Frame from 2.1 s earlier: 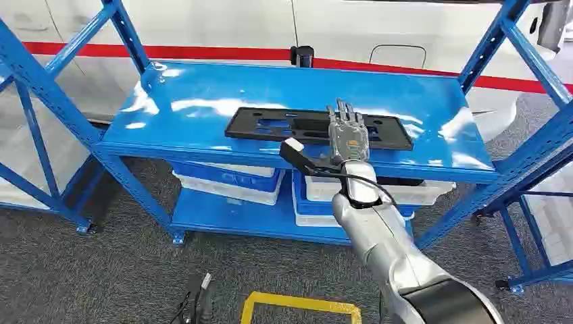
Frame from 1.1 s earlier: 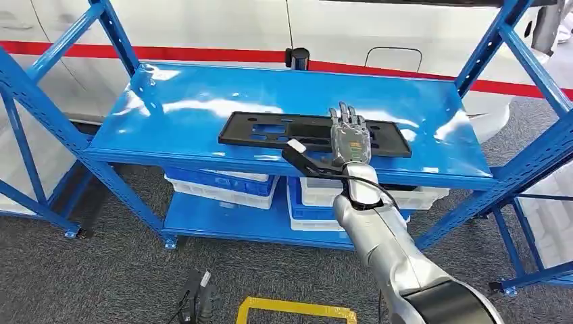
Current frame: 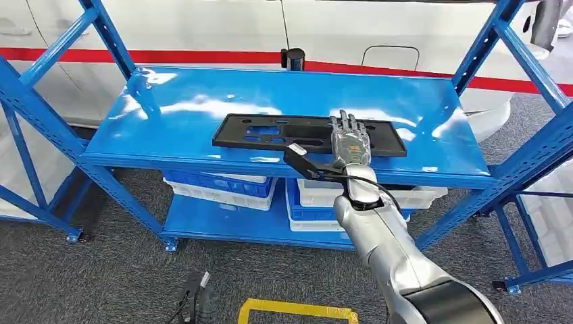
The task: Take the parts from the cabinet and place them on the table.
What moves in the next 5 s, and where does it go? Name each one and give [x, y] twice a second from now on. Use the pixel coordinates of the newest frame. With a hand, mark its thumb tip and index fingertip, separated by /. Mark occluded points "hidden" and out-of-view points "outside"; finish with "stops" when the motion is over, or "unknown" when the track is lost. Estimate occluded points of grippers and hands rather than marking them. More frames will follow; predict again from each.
black plastic license plate holder: [310, 135] [310, 136] [312, 137] [323, 131] [325, 121] [317, 103] [307, 83] [325, 86] [351, 94] [371, 106] [375, 129]
right hand: [334, 145]/[332, 117] [334, 145]/[333, 120] [337, 146]/[336, 133] [341, 147]/[343, 133] [343, 141]/[345, 126] [339, 127]/[342, 110] [334, 111]/[338, 91] [353, 125]/[356, 105] [378, 146]/[381, 127] [399, 168]/[402, 149] [406, 194]/[408, 175]
left hand: [201, 312]/[218, 299] [202, 312]/[218, 299] [202, 311]/[218, 298] [201, 311]/[218, 298] [201, 311]/[221, 300] [200, 312]/[222, 301] [199, 312]/[223, 302] [194, 313]/[218, 303] [188, 314]/[212, 304] [183, 315]/[206, 305] [179, 317]/[201, 306]

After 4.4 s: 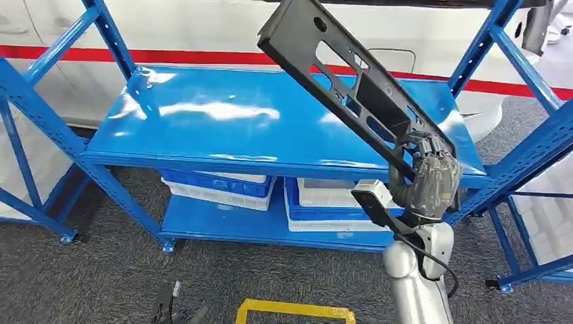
black plastic license plate holder: [371, 101] [375, 124] [379, 147] [386, 142] [383, 142] [379, 142] [378, 145] [374, 146] [367, 149] [363, 152] [360, 154]
right hand: [397, 163]/[400, 144] [404, 188]/[407, 170] [411, 214]/[414, 195] [415, 215]/[421, 199] [413, 214]/[419, 198] [411, 214]/[417, 198] [410, 215]/[416, 199] [406, 214]/[412, 197] [401, 214]/[405, 197] [397, 214]/[401, 198] [394, 215]/[398, 199]
left hand: [184, 315]/[207, 305] [180, 316]/[202, 306] [176, 318]/[198, 307] [176, 320]/[198, 310] [175, 321]/[197, 311] [174, 323]/[196, 313] stops

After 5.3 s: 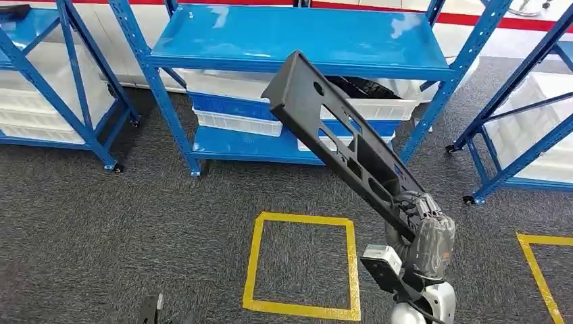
black plastic license plate holder: [359, 156] [357, 154] [359, 157] [360, 160] [362, 162] [365, 163] [367, 164] [370, 158] [372, 151] [372, 146] [369, 147]
right hand: [393, 217]/[397, 200] [391, 214]/[395, 198] [392, 217]/[396, 201] [393, 221]/[397, 204] [395, 223]/[399, 206] [398, 225]/[402, 208] [400, 226]/[404, 209] [401, 222]/[406, 205] [403, 216]/[407, 199] [403, 211]/[407, 194] [401, 210]/[405, 194]

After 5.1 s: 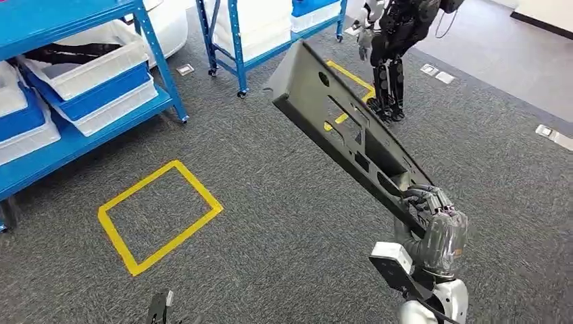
black plastic license plate holder: [368, 148] [370, 141] [373, 145] [372, 145] [364, 146] [358, 144] [357, 145] [355, 145] [356, 145] [356, 144] [352, 149]
right hand: [401, 210]/[405, 194] [401, 209]/[405, 192] [404, 213]/[408, 196] [401, 211]/[406, 195] [395, 209]/[399, 192] [389, 207]/[394, 191] [388, 207]/[393, 191] stops

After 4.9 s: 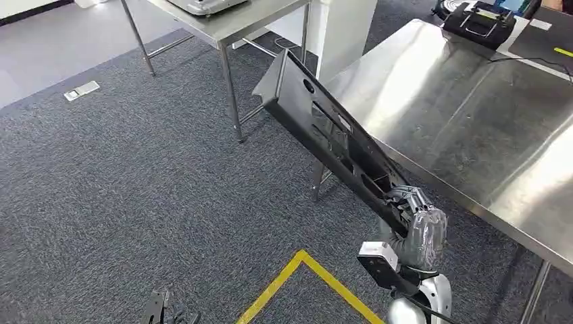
black plastic license plate holder: [352, 149] [352, 147] [353, 146] [355, 148] [354, 143] [353, 142] [352, 140] [352, 137] stops
right hand: [385, 210]/[389, 194] [386, 209]/[390, 193] [387, 208]/[392, 192] [389, 207]/[394, 191] [389, 201]/[393, 184] [388, 199]/[391, 182] [387, 196]/[390, 179] [386, 192]/[389, 175] stops
left hand: [180, 314]/[200, 312] [180, 316]/[201, 314] [181, 316]/[202, 315] [185, 311]/[205, 309] [188, 310]/[206, 307] [188, 308]/[206, 305] stops

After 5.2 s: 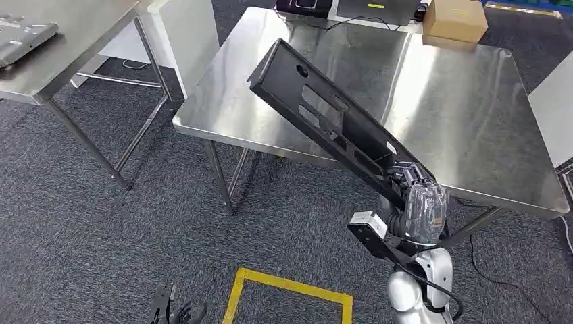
black plastic license plate holder: [351, 135] [353, 136] [355, 138] [355, 137] [352, 137] [351, 134] [359, 129] [381, 121] [388, 123] [380, 139] [376, 148]
right hand: [386, 189]/[389, 172] [387, 190]/[390, 173] [389, 191]/[391, 174] [388, 191]/[391, 174] [386, 189]/[389, 172] [384, 186]/[387, 169] [389, 176]/[391, 158] [404, 156]/[405, 137] [407, 149]/[409, 132] [397, 159]/[399, 144] [392, 166]/[394, 151]

